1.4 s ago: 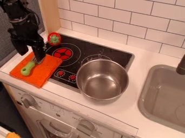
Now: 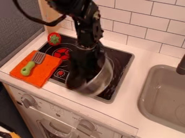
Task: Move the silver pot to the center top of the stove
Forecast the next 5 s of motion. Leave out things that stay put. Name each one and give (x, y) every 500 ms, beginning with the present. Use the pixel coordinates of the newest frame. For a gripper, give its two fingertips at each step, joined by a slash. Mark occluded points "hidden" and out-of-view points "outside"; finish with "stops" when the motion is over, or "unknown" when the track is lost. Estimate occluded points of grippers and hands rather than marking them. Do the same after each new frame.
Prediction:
silver pot: (90, 74) (93, 75) (95, 75) (95, 75) (94, 77) (92, 73) (83, 40) (83, 41) (84, 42) stops
black robot gripper: (71, 87)/(81, 85) (75, 79)/(90, 86) (72, 66)/(90, 77) (62, 66)/(81, 74) (62, 74)/(76, 79) (68, 71)/(72, 72) (62, 39)/(66, 40) (63, 41)/(67, 42) (61, 36)/(71, 39) (56, 35)/(71, 39) (54, 36)/(70, 40)

